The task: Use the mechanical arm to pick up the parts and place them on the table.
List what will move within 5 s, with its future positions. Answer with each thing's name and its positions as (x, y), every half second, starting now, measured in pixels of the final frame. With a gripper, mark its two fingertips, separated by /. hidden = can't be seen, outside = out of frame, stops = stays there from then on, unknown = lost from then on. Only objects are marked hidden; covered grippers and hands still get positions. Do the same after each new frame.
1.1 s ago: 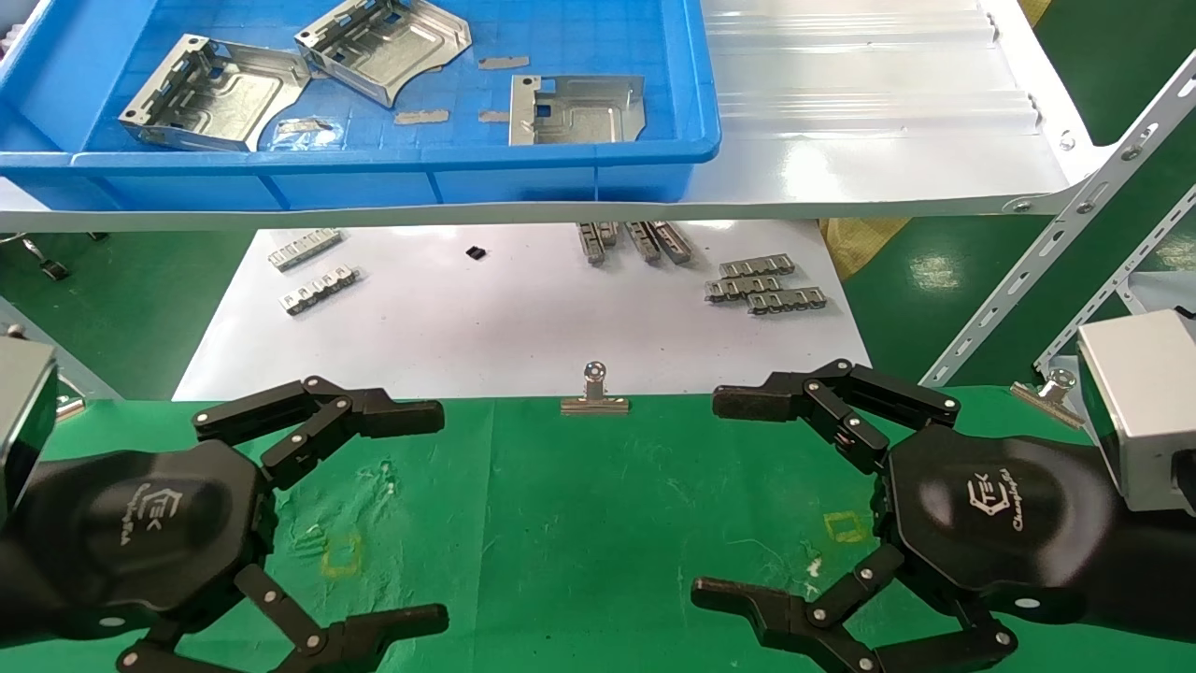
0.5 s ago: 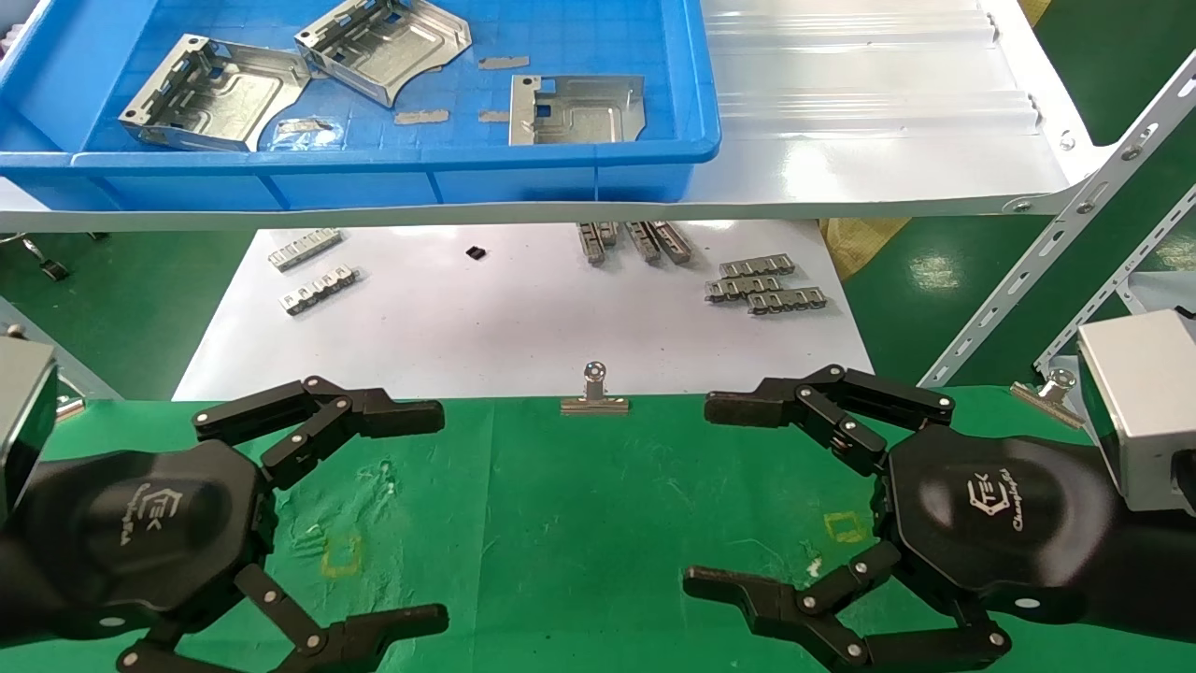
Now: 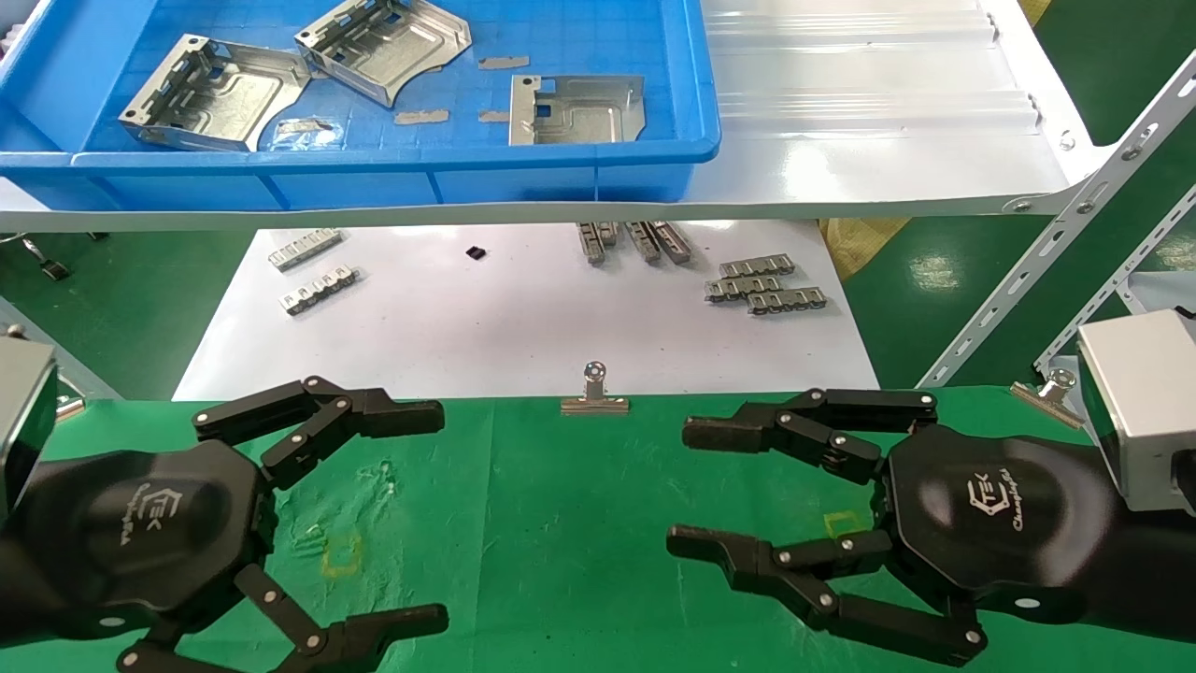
stamped metal housing: (383, 43) (383, 43) (383, 43) (383, 43) (383, 43) (383, 34) (383, 18) (383, 3) (399, 47) (373, 126) (355, 387)
robot's left gripper: (439, 597)/(438, 433) (447, 513)/(435, 363) (462, 10)/outside outside outside (377, 14)/outside outside outside (418, 43)/(413, 30) (395, 94)/(391, 80) (400, 312)/(401, 299)
robot's right gripper: (746, 534)/(750, 440) (737, 501)/(738, 465) (736, 486)/(736, 478) (736, 487)/(736, 478) (737, 504)/(739, 463) (748, 538)/(752, 437) (763, 563)/(765, 422) stops

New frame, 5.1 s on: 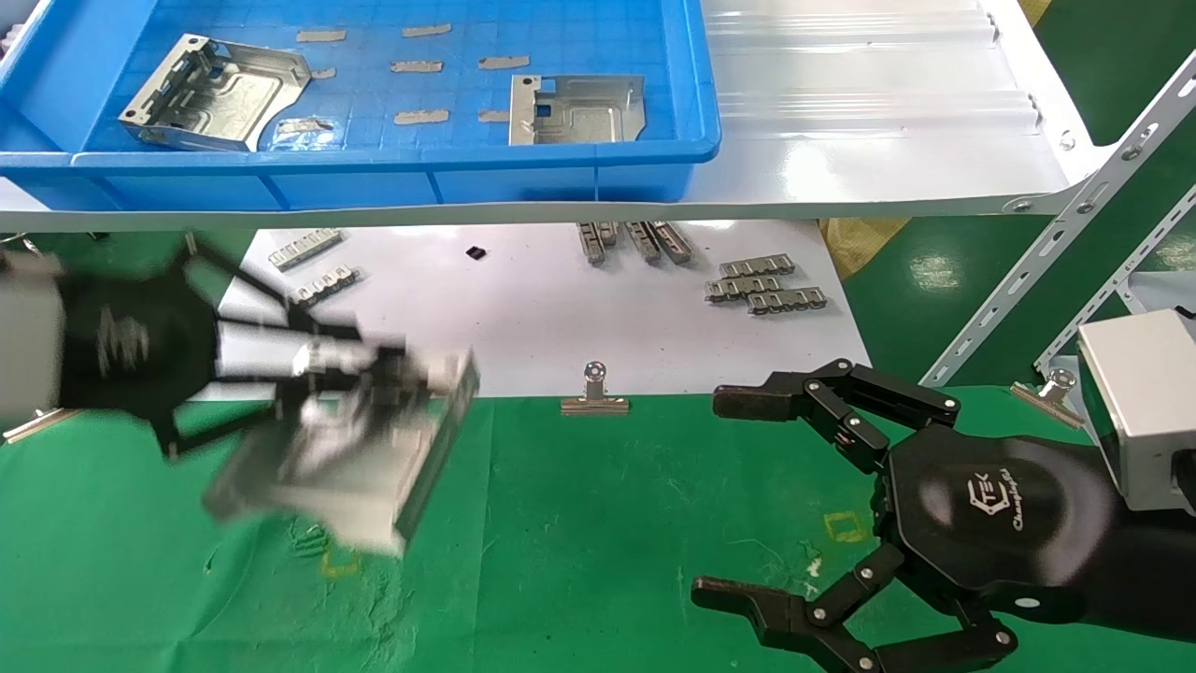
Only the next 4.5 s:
stamped metal housing: (351, 449) (329, 502) (332, 538) stops
robot's left gripper: (397, 363)/(398, 351) (365, 433)/(368, 424) (360, 487)/(362, 479) (354, 500)/(356, 491) (366, 518)/(369, 489) (388, 511)/(379, 440) (396, 523)/(383, 427) (425, 524)/(410, 415) (444, 535)/(429, 412) (447, 564)/(438, 420)

